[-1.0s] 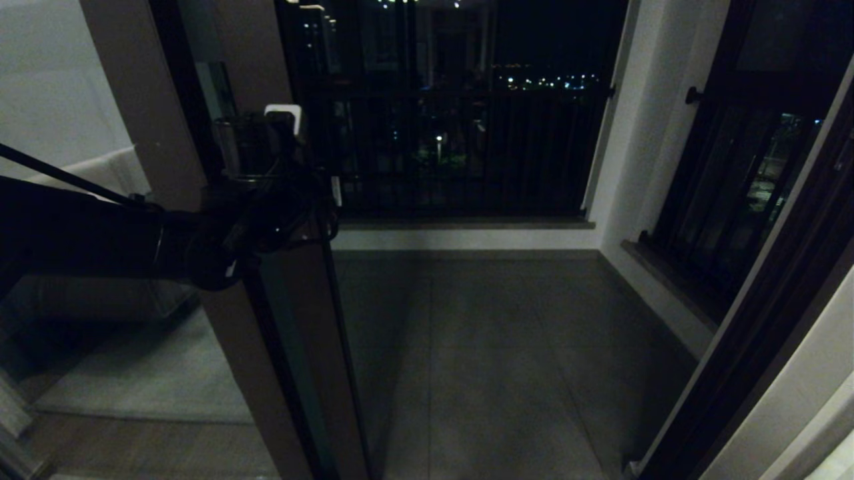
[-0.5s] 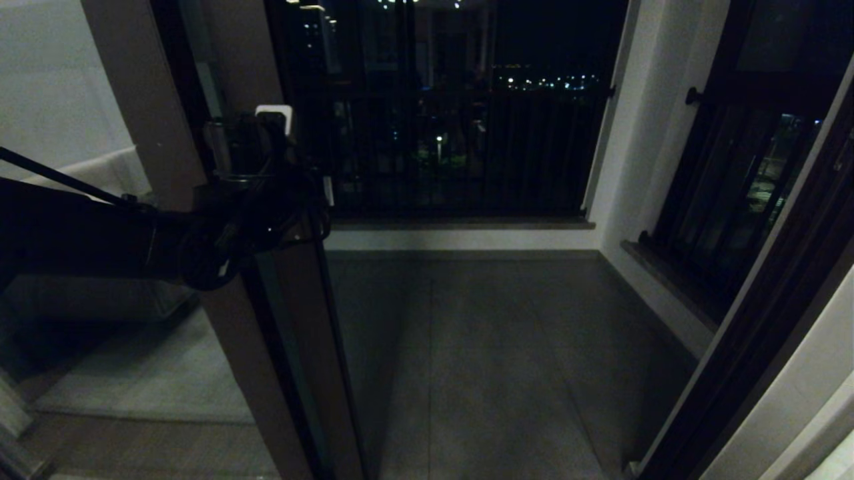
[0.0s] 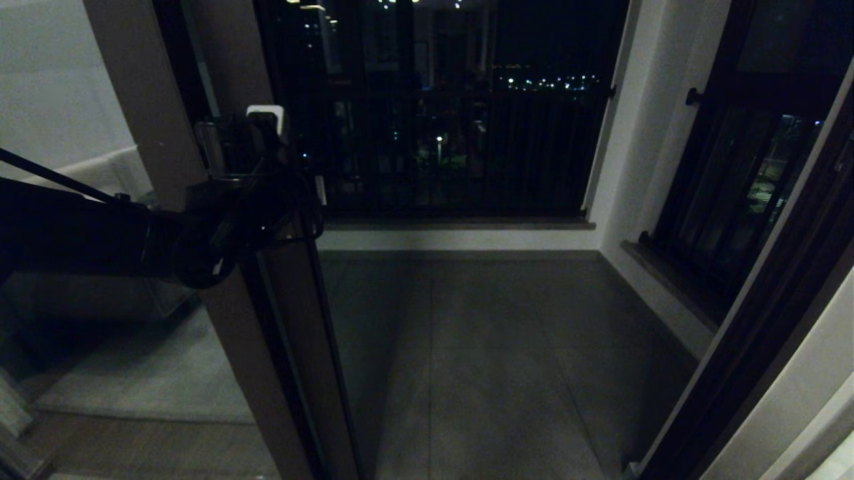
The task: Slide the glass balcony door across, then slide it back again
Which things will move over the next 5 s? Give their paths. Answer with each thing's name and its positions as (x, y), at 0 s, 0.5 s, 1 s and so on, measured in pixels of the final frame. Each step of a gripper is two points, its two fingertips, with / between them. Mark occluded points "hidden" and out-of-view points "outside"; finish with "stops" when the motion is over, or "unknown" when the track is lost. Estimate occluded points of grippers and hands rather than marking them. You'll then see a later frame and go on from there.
robot's left gripper: (300, 163)/(302, 163) (298, 167)/(300, 166) (292, 169)/(295, 169) (289, 168)/(292, 168) (287, 169)/(289, 169) (283, 162)/(285, 162) (221, 206)/(224, 206) (46, 287)/(50, 287) outside outside outside

